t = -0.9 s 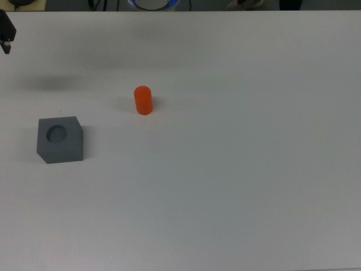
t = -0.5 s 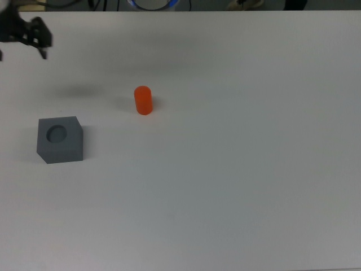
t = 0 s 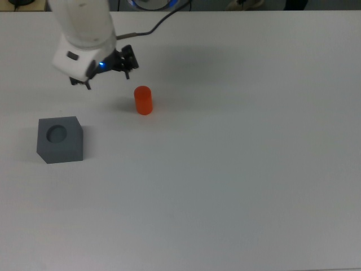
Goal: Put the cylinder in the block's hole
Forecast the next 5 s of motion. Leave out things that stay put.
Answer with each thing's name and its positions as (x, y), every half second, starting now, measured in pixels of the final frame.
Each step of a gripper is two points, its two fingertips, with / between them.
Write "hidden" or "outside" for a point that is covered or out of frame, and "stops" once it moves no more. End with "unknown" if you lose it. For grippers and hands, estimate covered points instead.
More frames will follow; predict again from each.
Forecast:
orange cylinder: (143, 100) (143, 100) (143, 100) (146, 99) (124, 101) (73, 114) (53, 121) (53, 124) (53, 128) stops
gripper: (92, 86)/(128, 77) (120, 85)/(152, 74) (130, 99)/(160, 87) (140, 98)/(156, 91) (111, 93)/(130, 89) (42, 98)/(64, 97) (41, 115)/(62, 115) (43, 118)/(64, 118) (44, 119)/(64, 119) (21, 105)/(61, 105) (23, 62)/(67, 62)

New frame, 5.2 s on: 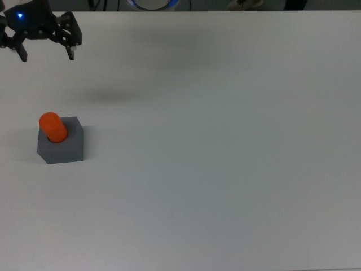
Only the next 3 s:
gripper: (28, 59)/(72, 57) (57, 57)/(99, 52) (58, 57)/(100, 52) (52, 56)/(94, 52) (50, 55)/(92, 51) (46, 54)/(88, 51) unknown

